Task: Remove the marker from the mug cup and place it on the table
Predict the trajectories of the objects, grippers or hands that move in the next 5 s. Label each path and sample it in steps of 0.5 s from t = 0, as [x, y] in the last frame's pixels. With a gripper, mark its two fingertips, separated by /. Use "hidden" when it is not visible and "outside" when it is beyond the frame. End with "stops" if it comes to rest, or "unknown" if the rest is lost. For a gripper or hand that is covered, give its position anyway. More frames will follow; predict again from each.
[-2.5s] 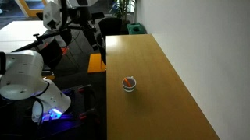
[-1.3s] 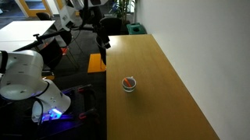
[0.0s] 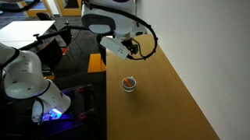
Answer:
gripper: [132, 53]/[121, 46] [134, 56]/[123, 50] [135, 55]/[123, 50] [137, 58]/[124, 56] [136, 62]/[124, 62] [133, 67]/[122, 67] [132, 69]/[121, 69] [131, 71]/[121, 71] [131, 77]/[122, 79] [135, 78]/[126, 81] [135, 79]/[126, 82]

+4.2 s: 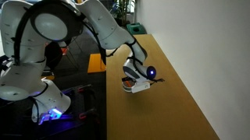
gripper: [133, 78]/[124, 80] [135, 79]/[126, 81] [135, 79]/[126, 82] [135, 80]/[127, 84] [134, 80]/[128, 84] [132, 80]/[128, 83] [130, 82]/[127, 85] [129, 83]/[126, 85] [129, 83]/[127, 85] [130, 83]/[128, 84] [130, 79]/[129, 81]

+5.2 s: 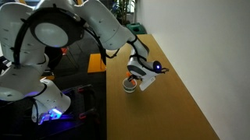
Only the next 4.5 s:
orange marker: [131, 79] [139, 78] hidden [151, 94] [152, 96] [152, 97] [152, 99] stops
gripper: [131, 77]/[129, 79] [141, 76]/[139, 77] [150, 82]/[148, 83] [152, 92]/[150, 91] [153, 95]/[151, 94] [154, 97]/[152, 96] [153, 98]/[151, 97] [156, 99]/[149, 96] [159, 97]/[149, 93] [157, 91]/[146, 88]

